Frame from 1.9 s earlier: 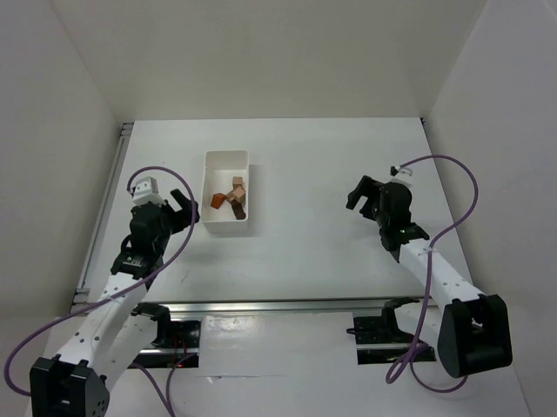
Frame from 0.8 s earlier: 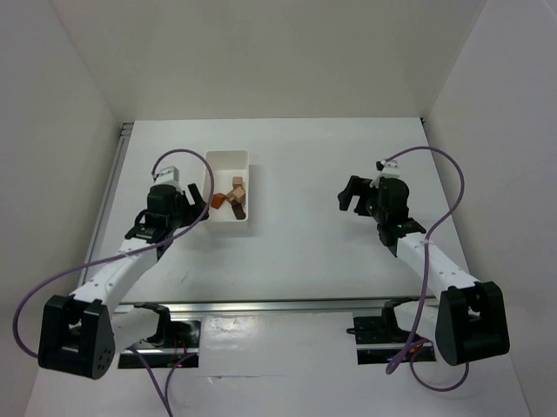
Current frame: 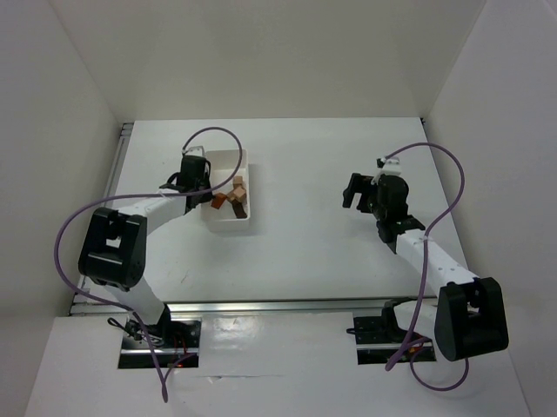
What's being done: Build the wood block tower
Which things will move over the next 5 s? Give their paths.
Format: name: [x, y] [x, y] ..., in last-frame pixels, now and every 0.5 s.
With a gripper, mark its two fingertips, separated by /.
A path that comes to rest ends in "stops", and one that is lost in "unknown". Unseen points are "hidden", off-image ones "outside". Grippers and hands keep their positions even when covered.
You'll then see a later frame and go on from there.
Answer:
white plastic tray: [227, 188] [201, 171] [166, 175] [154, 181] [167, 184] [167, 176] [166, 169] [173, 173] [170, 180] [163, 185] [158, 188]
dark brown arch block: [239, 209] [201, 196] hidden hidden hidden hidden [226, 215] stops
light wood cube: [238, 182] hidden hidden hidden hidden hidden hidden [225, 154] stops
light wood cube: [240, 192] [208, 185] hidden hidden hidden hidden hidden [209, 164] stops
red-orange triangular block: [218, 201] hidden hidden hidden hidden hidden [205, 181] stops
tan oblong wood block: [236, 196] [200, 188] hidden hidden hidden hidden [198, 202] stops
robot's left gripper: [206, 193]/[207, 193] [172, 175]/[172, 175] [142, 176]/[142, 176] [143, 182]/[143, 182] [194, 176]/[194, 176] [204, 169]/[204, 169] [176, 147]/[176, 147] [161, 161]/[161, 161] [140, 170]/[140, 170] [141, 183]/[141, 183] [119, 176]/[148, 175]
robot's right gripper: [345, 192]/[372, 195] [348, 190]/[376, 194] [350, 191]/[378, 194] [353, 190]/[381, 193] [357, 189]/[386, 193] [358, 188]/[387, 193] [356, 186]/[385, 190] [357, 186]/[386, 190] [344, 192]/[372, 189] [304, 213]/[325, 197] [260, 220]/[276, 198]

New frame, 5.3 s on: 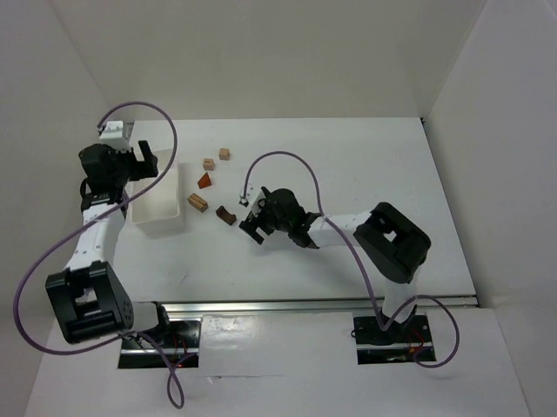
dark brown arch block: [226, 215] [226, 215] [229, 214] [239, 209] [259, 195] [263, 199] [267, 197] [270, 195] [273, 192] [275, 192] [277, 182]
robot's left gripper: [127, 159]/[156, 157] [188, 162]/[214, 164] [196, 173]/[224, 174] [217, 168]/[242, 177] [255, 184]/[262, 188] [257, 190]/[264, 194] [256, 188]/[264, 192] [260, 189]/[266, 193] [267, 186]/[268, 187] [270, 185]/[271, 186] [272, 174]/[273, 174]
robot's right gripper: [245, 230]/[259, 207] [229, 227]/[238, 209] [228, 223]/[232, 216] [244, 219]/[250, 211] [261, 202]/[267, 193] [264, 202]/[270, 194] [268, 201]/[274, 192] [269, 199]/[276, 190] [272, 197]/[278, 188] [270, 200]/[286, 181] [276, 199]/[295, 173]

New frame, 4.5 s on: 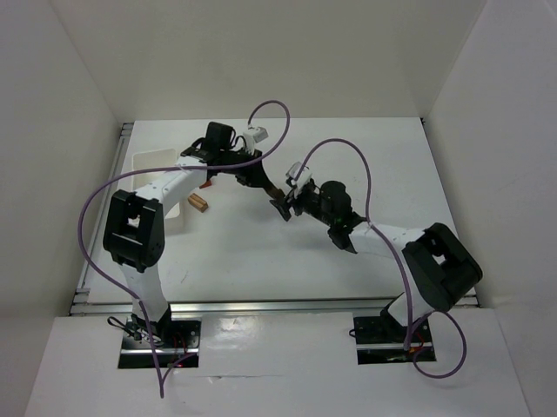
dark brown arch block: [275, 192] [277, 182] [278, 174] [278, 173] [278, 172] [278, 171] [280, 170] [292, 148] hidden hidden hidden
robot's left gripper: [270, 185]/[271, 185] [272, 174]/[273, 174] [277, 171]/[278, 171] [277, 167]/[278, 167] [278, 167]/[278, 167] [278, 167]/[278, 167] [278, 166]/[279, 166] [230, 146]/[255, 148] [190, 146]/[220, 145] stops
robot's right gripper: [270, 200]/[286, 180] [276, 200]/[295, 173] [278, 204]/[296, 179] [274, 192]/[292, 171] [274, 181]/[293, 160] [274, 176]/[286, 162] [275, 174]/[283, 164] [289, 156]/[295, 146] [314, 181]/[316, 172] [317, 203]/[317, 194] [313, 207]/[312, 197]

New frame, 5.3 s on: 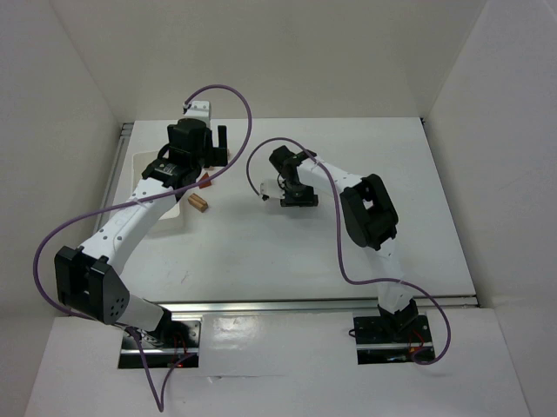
light wood cube: [225, 154] [225, 154] [225, 154] [225, 154] [225, 154] [225, 154] [225, 154] [225, 154] [254, 159] [291, 169] hidden
robot's left gripper: [190, 149]/[221, 150] [190, 149]/[221, 150] [190, 149]/[221, 150] [186, 154]/[216, 154] [209, 136]/[229, 137] [214, 147]/[232, 148] [216, 150]/[232, 152] [221, 152]/[229, 153] [233, 158]/[241, 161] [290, 161]/[294, 169] [303, 182]/[305, 190]
robot's right gripper: [310, 207]/[309, 198] [298, 205]/[297, 196] [294, 209]/[294, 191] [291, 202]/[292, 179] [319, 168]/[340, 153] [333, 163]/[358, 155] [338, 165]/[363, 157] [339, 166]/[365, 159] [342, 170]/[369, 162] [367, 169]/[397, 172] [397, 153]/[427, 168]

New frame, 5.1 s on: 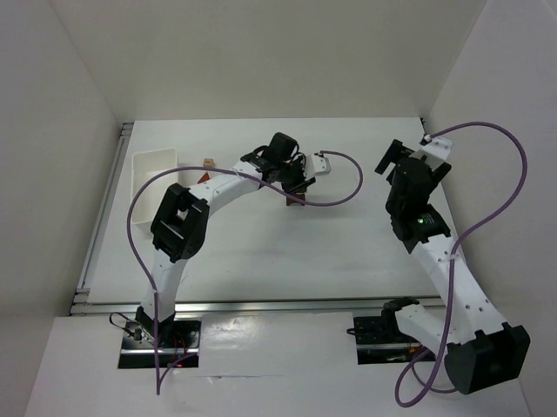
robot's left gripper: [303, 183]/[305, 191] [305, 186]/[306, 194] [306, 188]/[306, 197] [305, 190]/[304, 198] [304, 189]/[304, 198] [303, 191]/[303, 199] [303, 190]/[303, 199] [303, 189]/[303, 200] [302, 188]/[302, 205] [283, 158]/[289, 183] [204, 149]/[228, 149]
robot's right gripper: [393, 154]/[423, 169] [388, 156]/[419, 169] [386, 156]/[417, 168] [384, 156]/[416, 168] [384, 156]/[415, 168] [383, 156]/[415, 167] [383, 156]/[414, 167] [382, 156]/[414, 167] [381, 157]/[412, 167] [382, 153]/[415, 164] [370, 160]/[401, 167]

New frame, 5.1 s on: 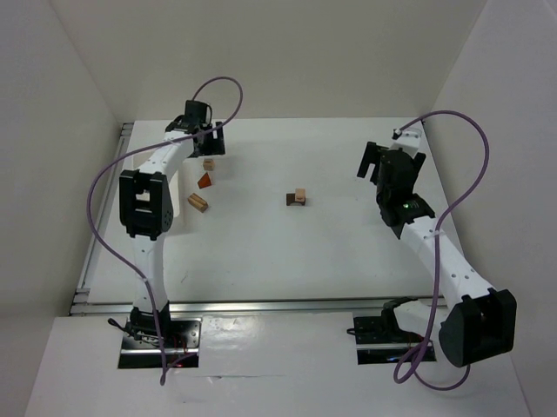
light wood cube: [209, 164] [209, 164] [209, 164] [233, 169] [278, 178] [289, 190] [291, 194] stops
robot's left gripper: [199, 155]/[222, 153] [199, 162]/[217, 161] [203, 163]/[212, 163] [228, 163]/[235, 167] [277, 173]/[279, 181] [287, 185]/[288, 193] [290, 185]/[290, 194] [289, 189]/[289, 198] stops
robot's right gripper: [370, 160]/[401, 167] [372, 159]/[403, 167] [372, 158]/[404, 166] [369, 158]/[402, 163] [366, 158]/[399, 162] [363, 157]/[396, 160] stops

